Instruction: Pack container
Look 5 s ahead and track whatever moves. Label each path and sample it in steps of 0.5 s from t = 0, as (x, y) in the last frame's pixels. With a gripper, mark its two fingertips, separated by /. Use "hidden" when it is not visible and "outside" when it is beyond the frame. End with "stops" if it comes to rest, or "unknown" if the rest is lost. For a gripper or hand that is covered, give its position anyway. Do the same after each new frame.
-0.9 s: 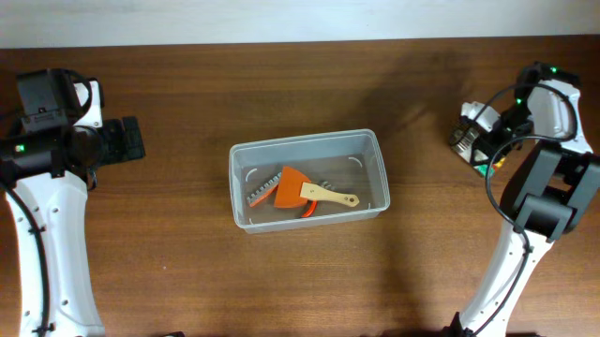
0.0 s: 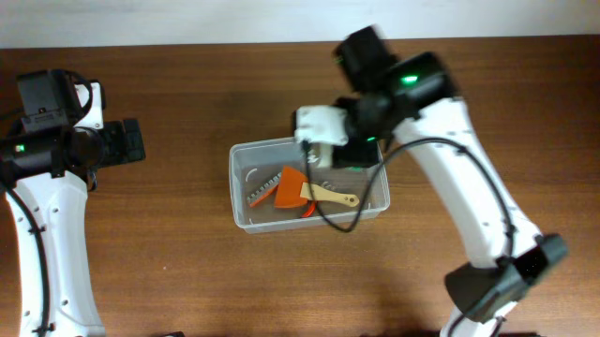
clear pack of colored markers: (339, 153) (317, 181) (317, 189) stops
robot's left gripper: (80, 149)/(135, 140) (81, 149)/(136, 140) (82, 148)/(137, 140) (114, 134)/(169, 138) (136, 134)/(189, 145) (113, 169)/(175, 175) (120, 218)/(179, 217) (117, 221)/(175, 218) stops
robot's right gripper: (337, 162)/(335, 134) (320, 193)/(317, 172) (324, 210)/(321, 175) (353, 119)/(380, 77) (483, 99)/(534, 96) (480, 155)/(539, 150) (421, 229)/(471, 213) (414, 242)/(459, 227) (415, 241)/(461, 227) (428, 204)/(485, 192) (429, 206)/(481, 203)

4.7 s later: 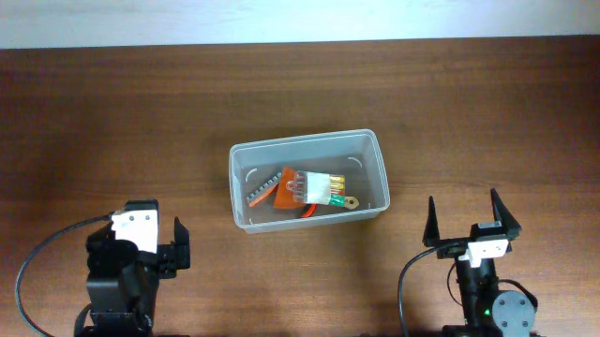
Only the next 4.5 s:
robot's left gripper: (117, 223)/(175, 220) (117, 223)/(175, 220) (117, 223)/(175, 220) (117, 230)/(177, 227) (131, 206)/(189, 203) (137, 218)/(188, 209) (157, 213)/(207, 213) stops
robot's right gripper: (432, 197)/(490, 190) (429, 206)/(481, 204) stops

